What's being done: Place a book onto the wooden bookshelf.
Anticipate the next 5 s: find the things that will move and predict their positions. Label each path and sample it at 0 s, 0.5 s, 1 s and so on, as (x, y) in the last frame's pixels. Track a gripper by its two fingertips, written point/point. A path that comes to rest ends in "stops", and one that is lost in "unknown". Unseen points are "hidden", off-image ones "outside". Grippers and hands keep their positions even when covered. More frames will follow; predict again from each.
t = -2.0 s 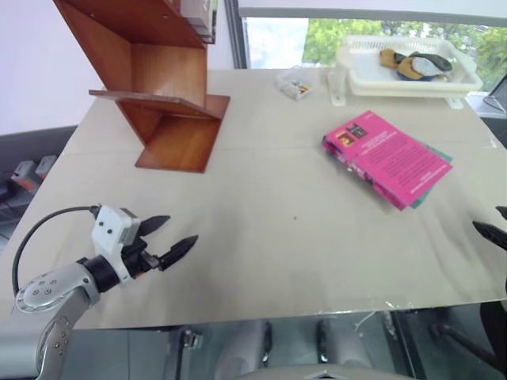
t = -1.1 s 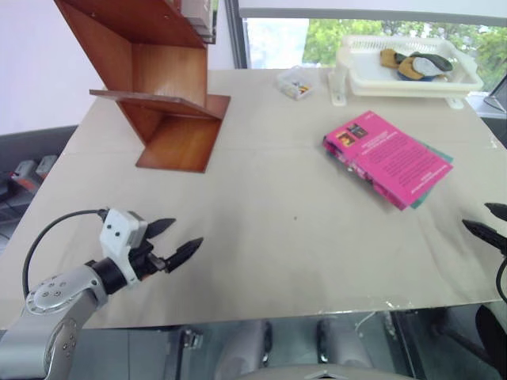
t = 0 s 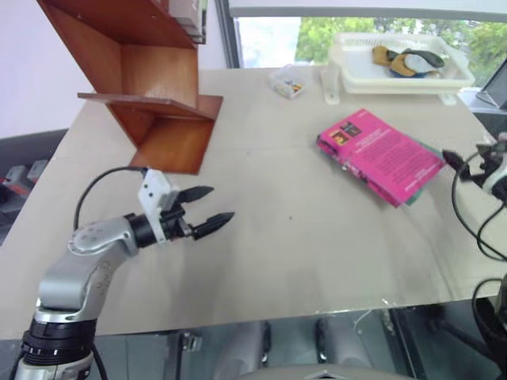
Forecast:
pink book: (380, 157) (380, 157) (380, 157) (380, 157) (380, 157) (380, 157) (379, 157) (374, 157) (374, 157) (357, 152) (338, 154)
teal book: (383, 162) (383, 162) (383, 162) (383, 162) (383, 162) (383, 162) (382, 162) (377, 161) (377, 161) (367, 159) (351, 161)
left gripper: (214, 188)/(234, 213) (204, 184)/(225, 211) (204, 187)/(227, 214) (201, 186)/(224, 213) (200, 186)/(223, 212) (199, 191)/(222, 217) (199, 192)/(222, 217) (206, 187)/(228, 213) stops
right gripper: (477, 146)/(443, 152) (459, 113)/(448, 114) (438, 129)/(428, 126) (430, 134)/(420, 128) (424, 138)/(414, 130) (444, 130)/(433, 124) (462, 146)/(449, 143) (450, 213)/(432, 227) (417, 195)/(395, 211) (383, 197)/(369, 217) (329, 205)/(319, 230)

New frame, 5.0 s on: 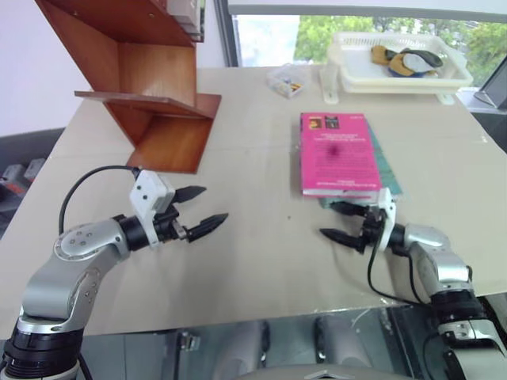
pink book: (338, 154) (338, 154) (338, 154) (336, 154) (335, 154) (312, 155) (277, 160) (272, 161) (274, 161) (282, 151) (295, 135)
teal book: (351, 161) (351, 161) (351, 161) (348, 161) (348, 161) (326, 163) (294, 169) (289, 170) (292, 170) stops
wooden bookshelf: (143, 75) (143, 75) (148, 75) (141, 75) (139, 75) (128, 77) (130, 76) (135, 75) (141, 75) (144, 74) (146, 74)
left gripper: (207, 188)/(229, 214) (208, 187)/(230, 212) (246, 167)/(266, 182) (261, 158)/(277, 176) (248, 164)/(260, 193) (234, 169)/(249, 200) (228, 172)/(244, 204) (233, 154)/(243, 177) (248, 144)/(245, 157) (260, 139)/(254, 149) (270, 131)/(265, 141)
right gripper: (329, 205)/(319, 230) (323, 220)/(317, 248) (405, 224)/(390, 247) (434, 180)/(406, 189) (419, 161)/(400, 159) (379, 157)/(365, 157) (348, 154)/(331, 165) (371, 160)/(352, 178) (410, 176)/(391, 198) (414, 184)/(401, 209) (414, 184)/(407, 211)

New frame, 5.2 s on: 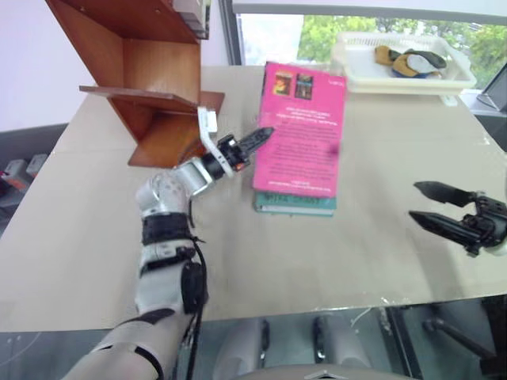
pink book: (299, 129) (305, 84) (251, 49) (205, 59) (165, 80) (154, 85) (156, 86) (156, 86) (156, 86) (157, 87) (162, 88)
left gripper: (274, 128)/(269, 138) (300, 79)/(299, 91) (250, 48)/(247, 66) (206, 56)/(202, 73) (168, 73)/(164, 86) (139, 58)/(145, 89) (114, 29)/(128, 85) (127, 35)/(130, 73) (141, 40)/(132, 61) (155, 75)/(145, 86) (180, 194)/(205, 217)
right gripper: (414, 184)/(409, 212) (442, 169)/(450, 192) (461, 154)/(476, 178) (466, 146)/(483, 172) (468, 140)/(487, 169) (457, 134)/(477, 162) (453, 130)/(471, 157) (454, 135)/(472, 163) (455, 141)/(473, 169) (457, 160)/(472, 187) (465, 218)/(463, 244)

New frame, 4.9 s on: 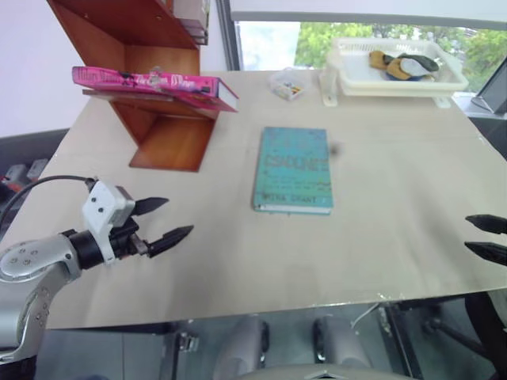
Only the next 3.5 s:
pink book: (160, 88) (171, 86) (171, 85) (168, 83) (147, 80) (117, 75) (123, 89) (113, 89)
teal book: (292, 169) (301, 171) (303, 172) (303, 172) (299, 171) (291, 171) stops
wooden bookshelf: (147, 75) (160, 75) (160, 75) (159, 75) (149, 74) (125, 75) (139, 74) (131, 76)
left gripper: (169, 199)/(194, 226) (223, 172)/(250, 181) (276, 139)/(305, 142) (254, 91)/(293, 95) (226, 86)/(264, 93) (198, 81)/(233, 110) (187, 172)/(210, 196) (163, 198)/(185, 221)
right gripper: (465, 218)/(464, 243) (463, 220)/(460, 248) (504, 179)/(505, 206) outside outside outside (490, 183)/(494, 208) (491, 188)/(495, 213)

